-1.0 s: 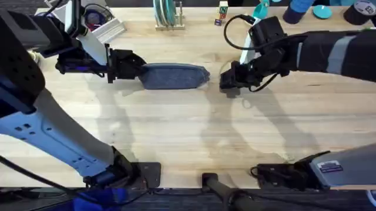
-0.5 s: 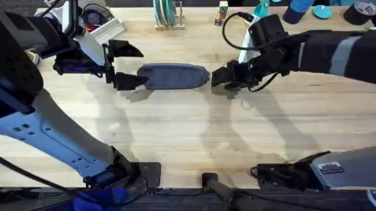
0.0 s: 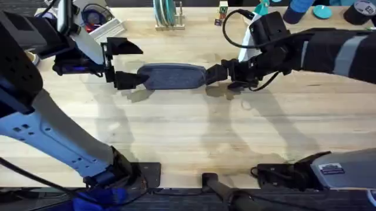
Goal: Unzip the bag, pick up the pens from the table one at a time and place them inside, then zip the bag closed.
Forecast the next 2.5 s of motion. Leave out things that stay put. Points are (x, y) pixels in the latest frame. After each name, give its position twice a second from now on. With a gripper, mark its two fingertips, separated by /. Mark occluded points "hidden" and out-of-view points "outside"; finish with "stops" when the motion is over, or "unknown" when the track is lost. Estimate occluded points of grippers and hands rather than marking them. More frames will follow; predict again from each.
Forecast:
robot's left gripper: (143, 53)/(148, 73) (134, 36)/(139, 53) (125, 17)/(129, 26) (119, 27)/(126, 29) (99, 18)/(119, 27) (93, 53)/(131, 65)
robot's right gripper: (209, 82)/(229, 86) (219, 70)/(241, 71) (227, 55)/(252, 54) (230, 46)/(258, 43) (237, 52)/(265, 47) (238, 56)/(266, 50)

